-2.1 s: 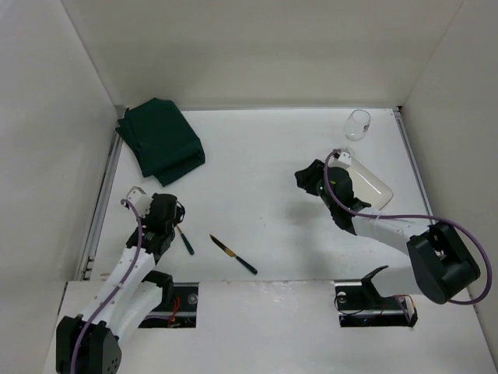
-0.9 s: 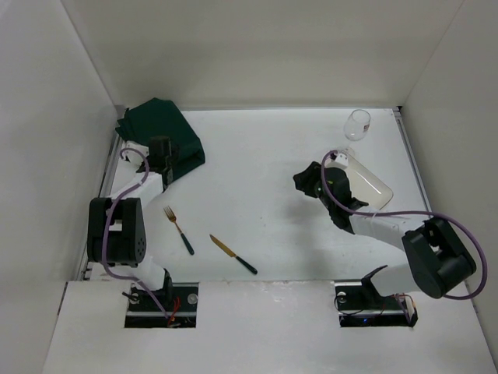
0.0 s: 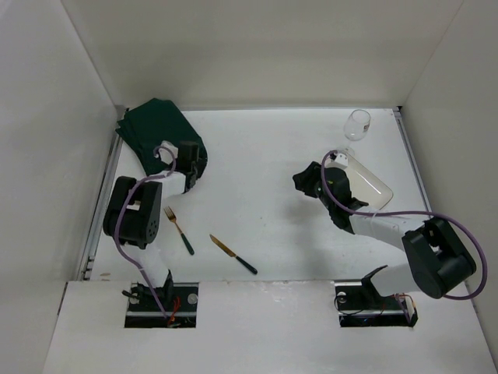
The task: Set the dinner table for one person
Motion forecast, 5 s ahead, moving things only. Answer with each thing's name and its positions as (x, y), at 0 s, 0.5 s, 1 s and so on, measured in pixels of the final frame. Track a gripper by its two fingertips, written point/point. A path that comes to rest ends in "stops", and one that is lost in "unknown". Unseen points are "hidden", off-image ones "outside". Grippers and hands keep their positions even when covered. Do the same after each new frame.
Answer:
dark green cloth placemat: (161, 141) (161, 141) (161, 141) (162, 141) (169, 147) (184, 161) (188, 164) (188, 164) (188, 164) (188, 164) (193, 161)
robot's left gripper: (202, 165)/(203, 163) (208, 171)/(212, 165) (191, 152)/(197, 142) (197, 156)/(199, 153) (208, 162)/(209, 161) (213, 186)/(215, 185) (170, 194)/(176, 182) (163, 208)/(166, 196) (161, 205)/(163, 197) (160, 201)/(163, 192) (158, 192)/(158, 190)
robot's right gripper: (294, 176)/(303, 179) (293, 177)/(302, 180) (292, 177)/(301, 180) (292, 177)/(301, 180) (291, 177)/(301, 180) (291, 177)/(301, 180) (289, 178)/(299, 181) (283, 178)/(293, 181) stops

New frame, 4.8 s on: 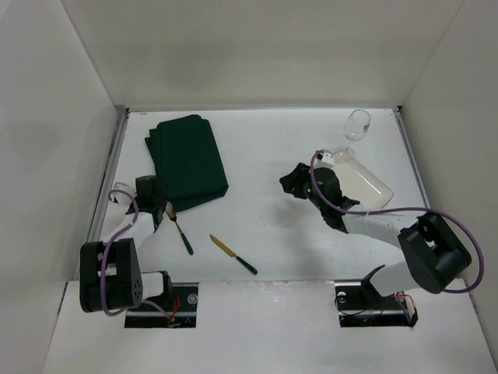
dark green cloth placemat: (188, 164) (200, 159) (214, 156) (226, 157) (226, 157) (236, 162) (242, 167) (244, 174) (248, 181) (253, 185) (255, 189)
robot's left gripper: (160, 200)/(162, 195) (181, 157)/(182, 155) (283, 156)/(289, 156) (225, 173)/(234, 169) (188, 207)/(196, 199) (184, 212)/(191, 203) (189, 207)/(190, 205) (186, 215)/(188, 213) (191, 221)/(193, 219) (195, 227)/(197, 225) (198, 233)/(200, 231)
robot's right gripper: (281, 179)/(290, 181) (281, 178)/(291, 180) (291, 173)/(300, 177) (290, 180)/(302, 186) (292, 173)/(301, 180) (297, 181)/(297, 181) (301, 200)/(301, 200) (301, 209)/(301, 210) (306, 215)/(307, 215) (314, 219)/(314, 220) (316, 222)/(320, 224)

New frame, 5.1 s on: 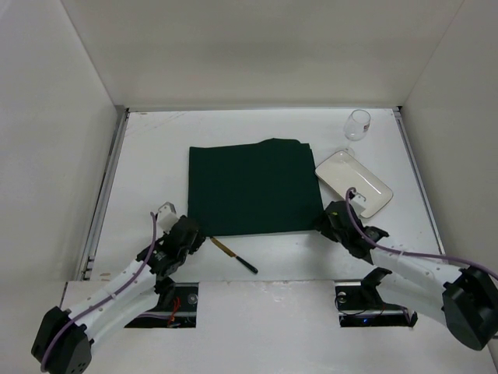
clear wine glass: (354, 132) (354, 132) (354, 132) (354, 132) (354, 132) (354, 132) (353, 132) (348, 132) (339, 123) (305, 132) (301, 137)
robot's left gripper: (194, 235)/(201, 231) (207, 204)/(215, 200) (227, 197)/(234, 195) (231, 199)/(237, 197) stops
robot's right gripper: (314, 221)/(323, 226) (333, 197)/(338, 201) (338, 187)/(344, 193) (341, 167)/(341, 167) (361, 110)/(369, 116) (370, 117)/(376, 119) (368, 119)/(373, 121) (373, 121)/(373, 121) (361, 110)/(361, 110) (323, 118)/(323, 118) (315, 122)/(315, 122)

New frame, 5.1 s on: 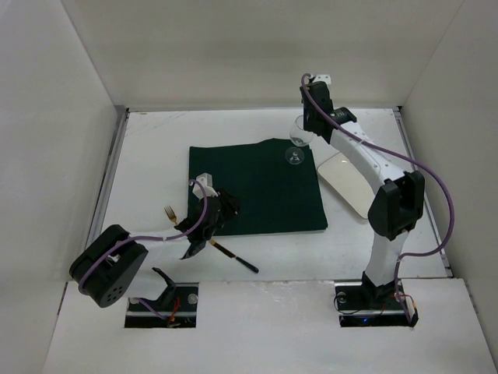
white rectangular plate: (356, 185) (356, 185) (356, 185) (356, 185) (356, 183) (357, 180) (362, 173) (364, 168) (364, 168) (363, 171) (361, 175)
robot's right gripper: (315, 122)/(315, 122) (315, 124)/(315, 124) (309, 120)/(320, 120) (326, 129)/(331, 130) (332, 214)/(332, 214) (356, 216)/(356, 216) (381, 186)/(384, 189) (363, 182)/(369, 191) (366, 180)/(369, 188) (366, 180)/(368, 185) (371, 185)/(371, 186)

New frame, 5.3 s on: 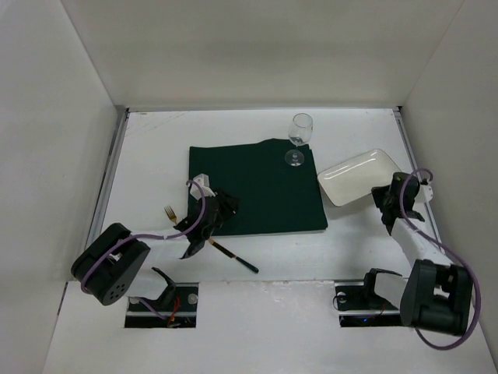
white rectangular plate: (360, 178) (318, 192) (284, 183) (264, 183) (257, 185) (256, 185) (255, 184) (251, 180) (246, 179) stops
robot's left gripper: (230, 201)/(237, 198) (232, 197)/(239, 195) (217, 200)/(224, 197) (211, 205)/(220, 201) (217, 210)/(225, 205) (220, 204)/(226, 200) (222, 197)/(225, 195) (213, 189)/(216, 188) (208, 187)/(210, 185) (203, 188)/(208, 183) (207, 187)/(210, 185)
robot's right gripper: (374, 188)/(374, 188) (340, 197)/(340, 198) (298, 192)/(298, 193) (277, 198)/(277, 198) (266, 191)/(268, 201) (269, 205)/(274, 213) (289, 196)/(296, 202) (290, 205)/(296, 211) (290, 204)/(295, 210) (291, 204)/(297, 211) (280, 224)/(280, 224)

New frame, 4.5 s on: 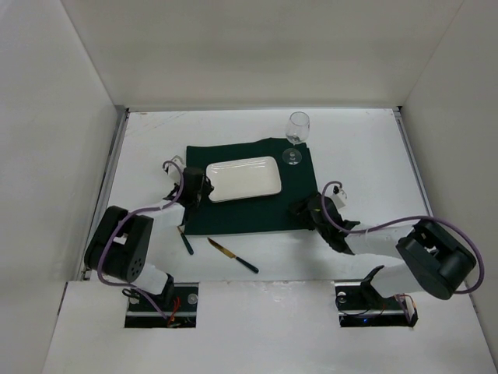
gold knife with dark handle: (233, 256) (233, 256) (233, 256) (233, 255) (235, 252) (243, 224) (285, 193) (297, 191) stops
robot's left gripper: (202, 188)/(208, 183) (207, 188)/(209, 186) (192, 200)/(195, 198) (184, 204)/(190, 199) (184, 204)/(190, 199) (183, 204)/(189, 199) (187, 206)/(194, 200) (188, 208)/(195, 202) (183, 209)/(190, 204) (169, 223)/(177, 218) (180, 241)/(186, 237)
robot's right gripper: (291, 205)/(298, 212) (276, 227)/(276, 227) (242, 252)/(249, 246) (241, 262)/(247, 256) (244, 263)/(245, 262) (245, 247)/(246, 246) (296, 193)/(298, 193) (299, 201)/(301, 201) (295, 196)/(306, 197) (300, 180)/(306, 180) (291, 190)/(298, 190)

